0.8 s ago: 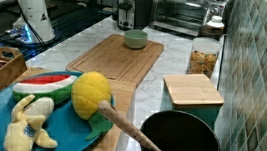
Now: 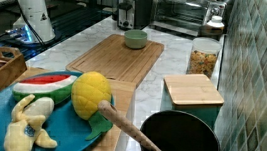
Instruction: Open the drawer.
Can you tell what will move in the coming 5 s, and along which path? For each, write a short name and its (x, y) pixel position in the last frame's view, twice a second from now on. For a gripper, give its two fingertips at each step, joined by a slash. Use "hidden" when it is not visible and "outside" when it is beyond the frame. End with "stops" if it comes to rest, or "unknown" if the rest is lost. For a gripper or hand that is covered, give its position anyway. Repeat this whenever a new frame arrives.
black robot gripper: outside outside outside (109, 44)/(120, 35) (103, 57)/(113, 47) (98, 70)/(107, 59) (91, 78)/(102, 66) (84, 84)/(96, 73) (81, 86)/(94, 75) (85, 80)/(98, 70) (90, 75)/(102, 65)

